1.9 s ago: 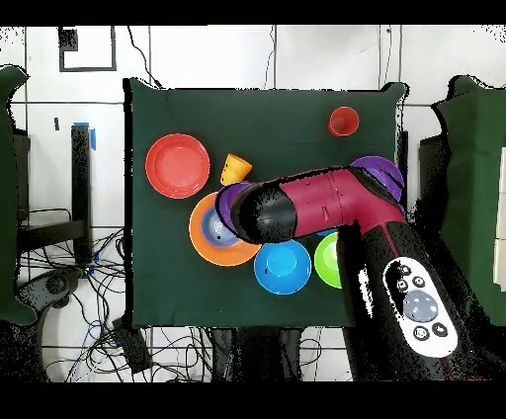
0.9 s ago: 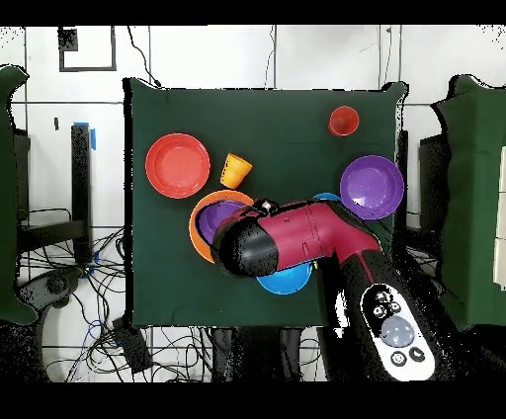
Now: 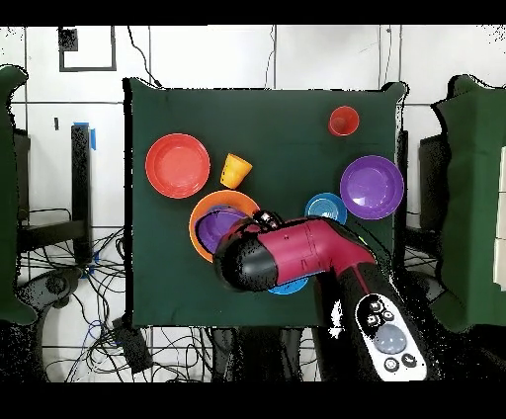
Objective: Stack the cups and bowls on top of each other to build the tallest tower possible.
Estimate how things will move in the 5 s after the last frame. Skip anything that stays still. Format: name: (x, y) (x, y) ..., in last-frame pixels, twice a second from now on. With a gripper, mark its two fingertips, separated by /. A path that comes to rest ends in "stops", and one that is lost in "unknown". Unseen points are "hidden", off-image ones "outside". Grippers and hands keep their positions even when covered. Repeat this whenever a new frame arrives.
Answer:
purple bowl: (228, 238) (220, 243) (221, 244) (221, 248) (220, 251) (222, 250) (224, 245) (223, 231) stops
orange bowl: (226, 228) (226, 228) (226, 228) (226, 228) (225, 238) (224, 238) (225, 236) (229, 232) stops
gripper: (253, 222)/(253, 222) (245, 226)/(245, 226) (246, 228)/(246, 228) (245, 233)/(245, 233) (243, 241)/(243, 241) (243, 245)/(243, 245) (241, 251)/(253, 243) (242, 252)/(255, 244) (242, 252)/(255, 244) (244, 246)/(258, 238) (253, 238)/(268, 230)

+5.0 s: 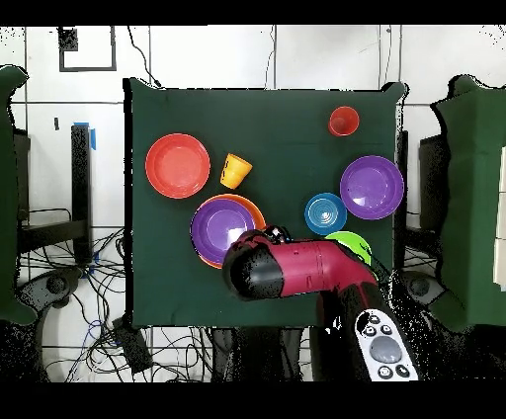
gripper: (253, 238)/(268, 230) (255, 234)/(270, 227) (265, 234)/(280, 228) (281, 235)/(296, 230) (283, 238)/(298, 232) (282, 235)/(298, 230) (285, 229)/(301, 223) (289, 226)/(305, 220) (295, 224)/(310, 218) (298, 225)/(312, 220) (305, 230)/(319, 225)

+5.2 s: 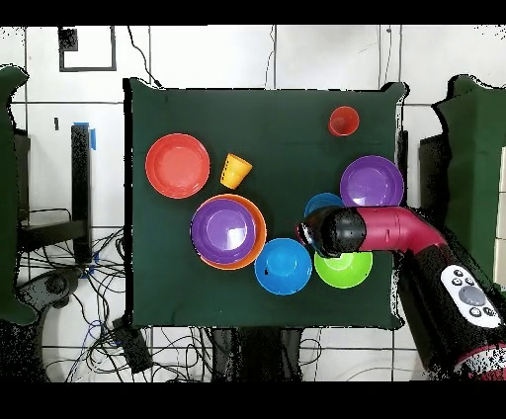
teal cup: (326, 213) (326, 213) (326, 213) (326, 213) (326, 213) (326, 213) (326, 213) (326, 212) (326, 211) (328, 200) (329, 185)
gripper: (307, 229)/(321, 224) (306, 225)/(320, 219) (304, 222)/(317, 217) (301, 226)/(314, 219) (300, 226)/(312, 220) (299, 226)/(312, 219) (305, 222)/(307, 221) (305, 220)/(305, 220) (305, 218)/(305, 218) (309, 207)/(309, 207) (313, 198)/(313, 198)

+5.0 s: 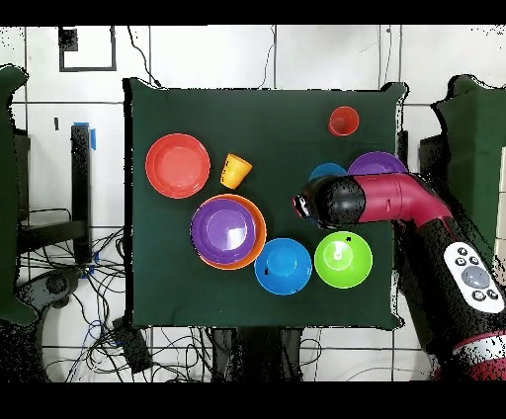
teal cup: (329, 185) (333, 184) (329, 191) (322, 203) (314, 213) (299, 216) (286, 219) (277, 223) (272, 226) (269, 227) (259, 227)
gripper: (313, 198)/(313, 198) (315, 197)/(315, 197) (310, 205)/(310, 205) (303, 217)/(303, 217) (294, 227)/(294, 227) (280, 231)/(280, 231) (264, 233)/(264, 233) (257, 236)/(257, 236) (252, 241)/(252, 241) (249, 240)/(249, 240) (238, 239)/(238, 239)

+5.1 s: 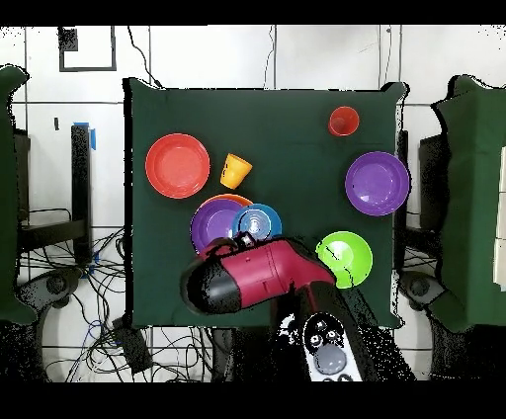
teal cup: (257, 227) (247, 231) (250, 234) (251, 237) (241, 242) (240, 247) (241, 249) (238, 252) (237, 252) (236, 251) (234, 248)
gripper: (236, 239)/(236, 239) (227, 245)/(227, 245) (232, 247)/(232, 247) (232, 251)/(232, 251) (221, 255)/(221, 255) (220, 258)/(220, 258) (222, 259)/(222, 259) (218, 260)/(218, 260) (219, 264)/(219, 264) (218, 262)/(218, 262) (213, 253)/(213, 253)

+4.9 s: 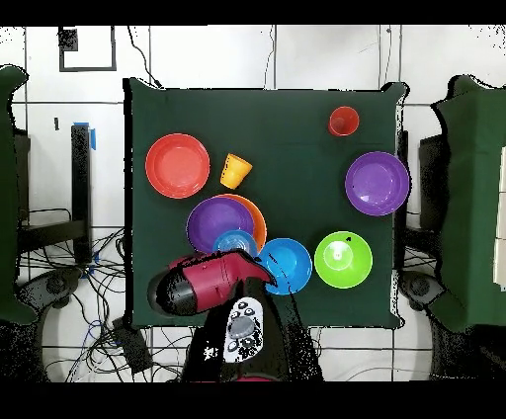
teal cup: (235, 250) (232, 241) (229, 234) (229, 232) (230, 234) (227, 233) stops
gripper: (214, 256)/(214, 256) (211, 244)/(211, 244) (208, 237)/(208, 237) (208, 236)/(208, 236) (209, 239)/(209, 239) (202, 243)/(214, 241) (202, 242)/(218, 240) (210, 238)/(226, 237) (212, 234)/(228, 232) stops

